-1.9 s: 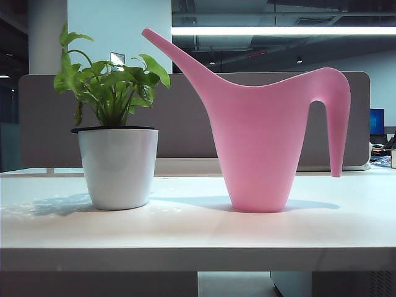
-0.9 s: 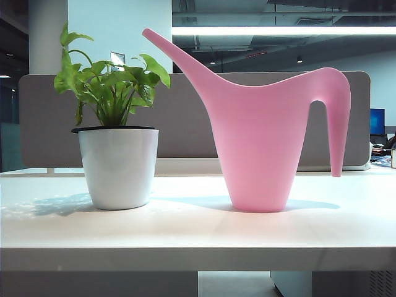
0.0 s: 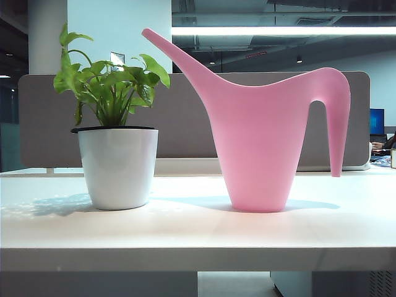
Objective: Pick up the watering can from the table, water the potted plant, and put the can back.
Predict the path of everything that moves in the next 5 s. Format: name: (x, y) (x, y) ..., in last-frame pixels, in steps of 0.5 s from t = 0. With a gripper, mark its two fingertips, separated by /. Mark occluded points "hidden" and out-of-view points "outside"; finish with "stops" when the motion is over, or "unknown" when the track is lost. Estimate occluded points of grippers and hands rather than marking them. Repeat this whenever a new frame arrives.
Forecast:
robot's right gripper: outside outside outside outside outside outside outside outside outside (362, 131)/(387, 134) (340, 118)/(368, 121)

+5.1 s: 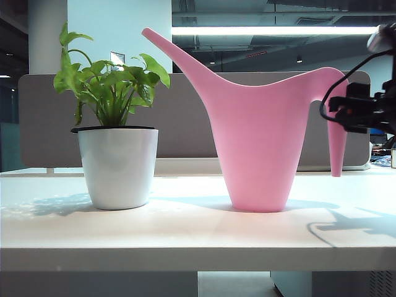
pink watering can: (259, 126) (259, 126) (259, 126) (259, 125) (266, 93) (273, 54) (277, 26) (277, 25) (277, 39) (280, 44) (275, 46)
robot's right gripper: (337, 120)/(365, 123) (321, 127)/(346, 129) (312, 117)/(336, 120) (318, 121)/(330, 122) (323, 67)/(335, 64) (322, 9)/(334, 2) outside outside outside outside outside

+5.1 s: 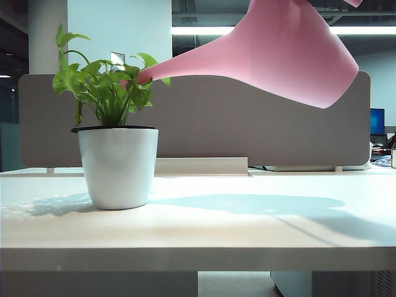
pink watering can: (273, 46) (278, 48) (279, 48) (277, 47) (255, 58) (243, 84) (234, 122) (232, 127) stops
robot's right gripper: outside outside outside outside (296, 22)/(307, 17) (300, 51)/(312, 49) (289, 110)/(301, 109) (286, 116)/(298, 115) (302, 120)/(339, 116) (368, 78)/(369, 78) outside

